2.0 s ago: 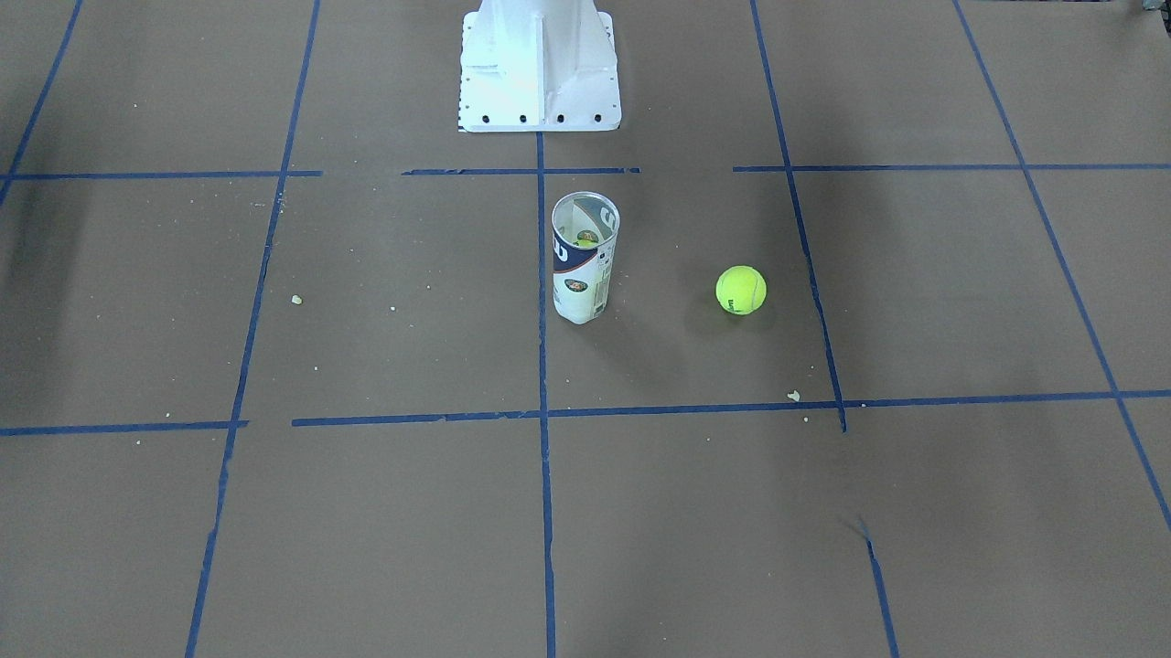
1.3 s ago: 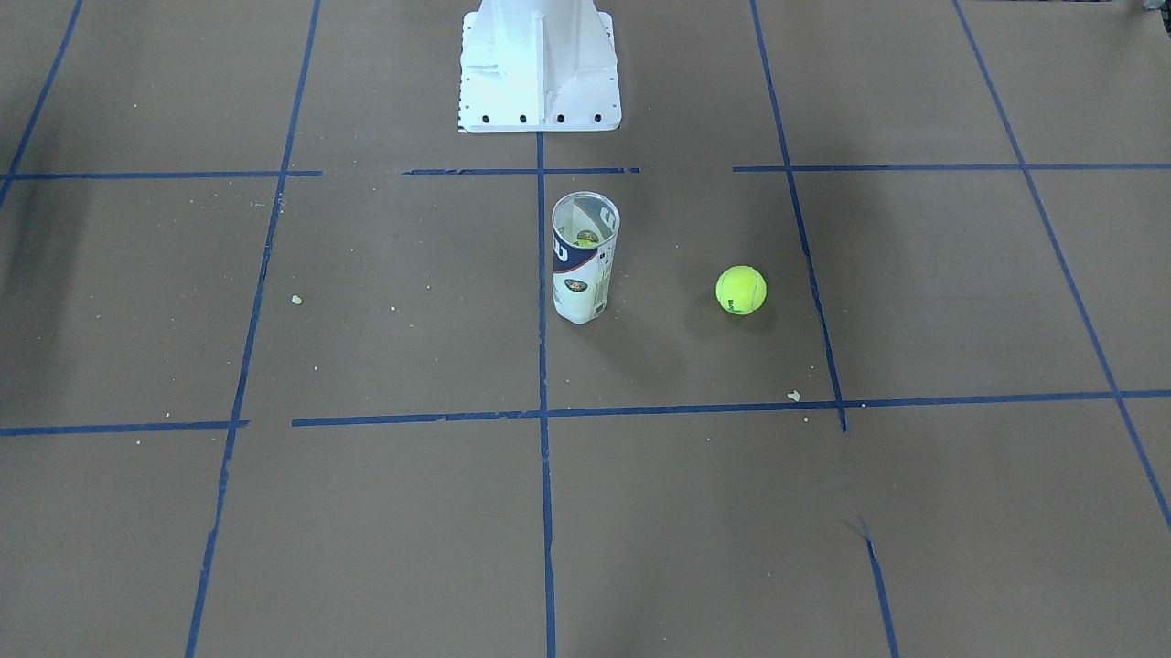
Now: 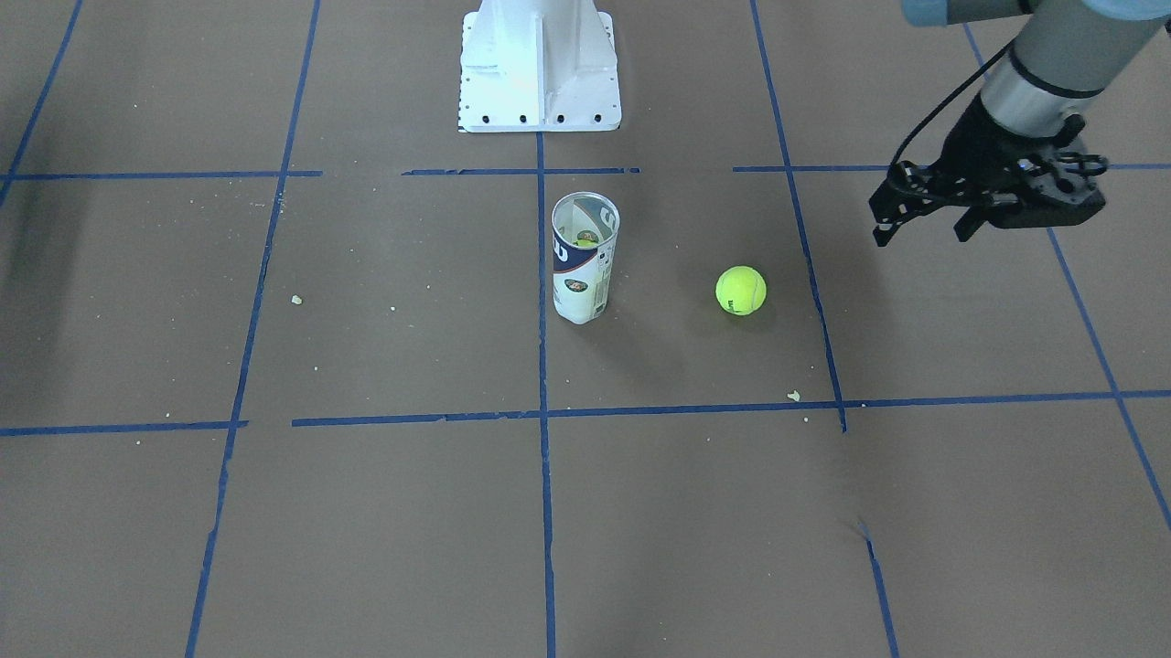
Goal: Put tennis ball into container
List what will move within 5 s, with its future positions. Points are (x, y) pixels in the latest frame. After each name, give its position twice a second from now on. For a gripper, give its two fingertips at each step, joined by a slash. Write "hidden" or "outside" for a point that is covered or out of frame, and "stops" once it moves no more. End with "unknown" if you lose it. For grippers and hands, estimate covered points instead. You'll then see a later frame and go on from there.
yellow-green tennis ball: (741, 289) (741, 289) (741, 289) (741, 289) (740, 289) (738, 289) (748, 262) (736, 221) (670, 201) (604, 180) (594, 206)
black robot gripper: (964, 238)/(962, 212) (852, 275)/(851, 247) (769, 302)/(769, 271) (753, 305)/(752, 271) (742, 306)/(740, 271) (739, 304)/(738, 272) (752, 266)/(750, 238) (742, 217)/(740, 192) (677, 195)/(675, 170) (611, 172)/(609, 149) (600, 199)/(598, 173)

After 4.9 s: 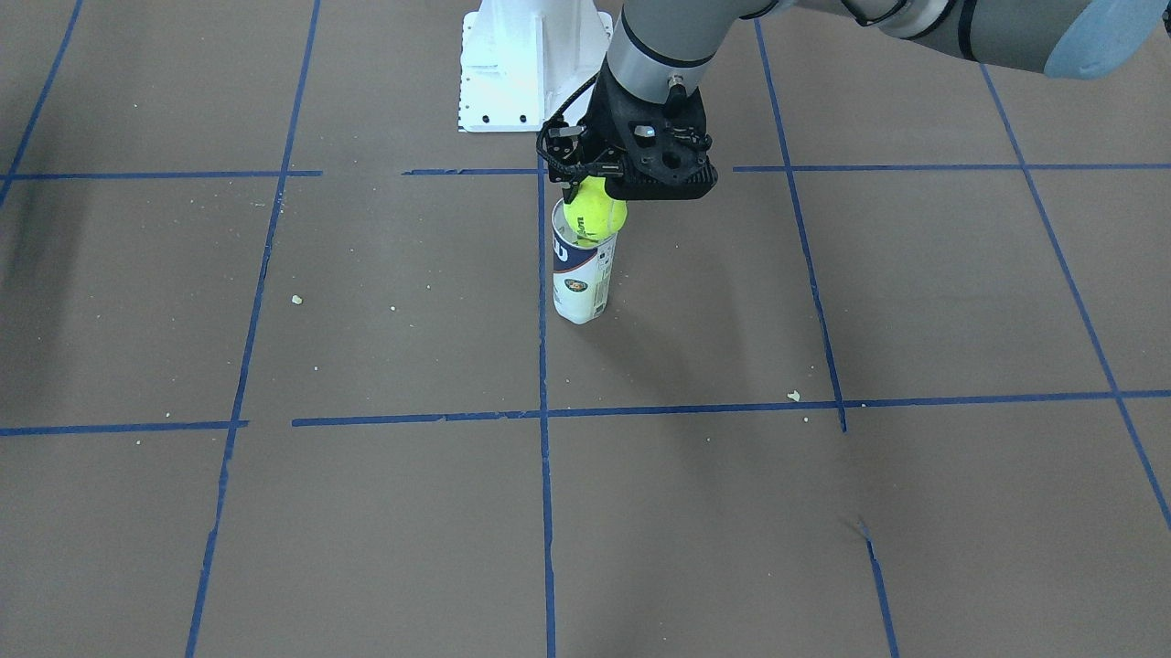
yellow-green tennis ball: (595, 207) (590, 198) (584, 225) stops
black robot gripper: (600, 199)/(598, 174) (595, 196)/(593, 169) (598, 180)/(595, 149) (642, 163)/(600, 135) outside outside outside outside outside outside outside

